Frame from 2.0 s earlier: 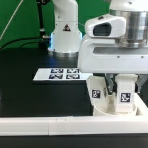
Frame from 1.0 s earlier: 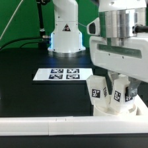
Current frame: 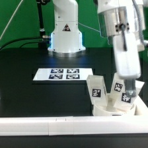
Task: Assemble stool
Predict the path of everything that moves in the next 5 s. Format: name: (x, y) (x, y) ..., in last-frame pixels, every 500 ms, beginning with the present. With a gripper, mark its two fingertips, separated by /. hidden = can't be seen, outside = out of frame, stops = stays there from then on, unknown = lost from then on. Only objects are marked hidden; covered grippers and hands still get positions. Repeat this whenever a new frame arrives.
white stool leg: (97, 91) (97, 91) (97, 91) (97, 91) (97, 91) (97, 91) (98, 91) (98, 92) (100, 94) stops
white stool leg: (121, 86) (121, 86) (121, 86) (121, 86) (121, 86) (121, 86) (121, 86) (120, 86) (117, 86) (116, 85) (116, 85)
gripper: (130, 87)/(132, 94) (126, 80)/(143, 84) (121, 75)/outside (118, 78)/outside (117, 88)/(144, 83) (120, 92)/(141, 85) (123, 91)/(138, 87) (122, 90)/(138, 90) (122, 88)/(136, 92) (122, 87)/(133, 93) (127, 86)/(126, 92)

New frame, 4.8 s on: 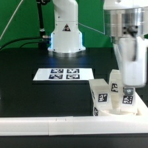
white stool leg: (128, 96) (125, 95) (124, 95) (126, 95) (125, 95) (125, 95) (125, 95) (125, 94) (126, 93) (125, 92) (125, 91)
white stool leg: (117, 85) (115, 86) (115, 86) (115, 86) (115, 86) (115, 86) (115, 86) (115, 86) (112, 85) (110, 84) (108, 84)
gripper: (127, 86)/(129, 92) (128, 86)/(125, 92) (129, 80)/(142, 89) (124, 80)/(147, 87) (119, 73)/outside (125, 78)/outside (116, 81)/(136, 73) (128, 91)/(138, 81) (129, 91)/(137, 85) (133, 88)/(133, 88) (122, 79)/(123, 77)

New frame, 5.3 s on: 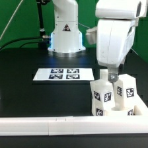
white stool leg: (125, 91) (125, 91) (125, 91) (126, 91) (126, 91) (127, 91) (127, 91) (127, 89) (130, 94) (130, 96) (130, 97)
white stool leg: (103, 95) (103, 95) (103, 95) (103, 95) (103, 95) (103, 95) (102, 93) (100, 91) (101, 95) (100, 95) (99, 94)
white stool leg: (108, 84) (108, 84) (108, 84) (108, 84) (108, 84) (108, 84) (109, 83) (112, 81) (114, 85) (117, 86) (118, 86)
round white stool seat: (113, 107) (113, 107) (113, 107) (113, 107) (113, 107) (113, 107) (113, 106) (112, 104) (114, 109) stops
gripper: (114, 79)/(118, 72) (115, 77)/(128, 69) (117, 76)/(135, 67) (111, 80)/(133, 74) (117, 82)/(140, 76) (117, 86)/(140, 81) (121, 85)/(134, 83) (121, 84)/(135, 84) (124, 89)/(140, 91) (125, 88)/(140, 92) (130, 90)/(135, 97)

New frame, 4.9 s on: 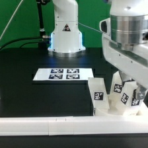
white stool leg: (129, 97) (133, 98) (133, 98) (130, 97) stops
white stool leg: (98, 93) (99, 95) (101, 93) (98, 94) (97, 95) (97, 95) (97, 95) (97, 95) (97, 95) (97, 95) (99, 90)
white stool leg: (119, 86) (116, 86) (118, 85) (114, 85) (113, 86) (113, 86) (113, 86) (113, 86) (113, 86) (113, 86) (117, 83)
round white stool seat: (115, 110) (115, 110) (115, 108) (113, 109) (112, 109) (112, 109) (112, 109) (112, 109) (112, 109) (112, 109) (113, 106)
gripper: (129, 90)/(137, 96) (134, 89)/(135, 96) (137, 91)/(132, 97) (143, 91)/(134, 98) (145, 77)/outside (139, 76)/outside (127, 79)/outside (126, 82)/outside (129, 84)/outside (127, 96)/(139, 86) (127, 98)/(139, 92)

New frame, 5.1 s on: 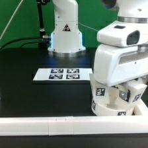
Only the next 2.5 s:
white stool leg: (131, 96) (126, 97) (116, 100) (105, 101) stops
white stool leg: (99, 89) (98, 87) (101, 88) (107, 86) (105, 86) (105, 86)
white stool leg: (118, 83) (125, 82) (129, 89) (133, 95) stops
round white stool seat: (113, 105) (113, 105) (115, 109) (115, 109) (114, 109) (114, 109)
gripper: (127, 97)/(137, 93) (119, 99)/(133, 97) (107, 97)/(123, 99) (100, 96)/(112, 101) (94, 90)/(114, 97) (80, 69)/(103, 74)

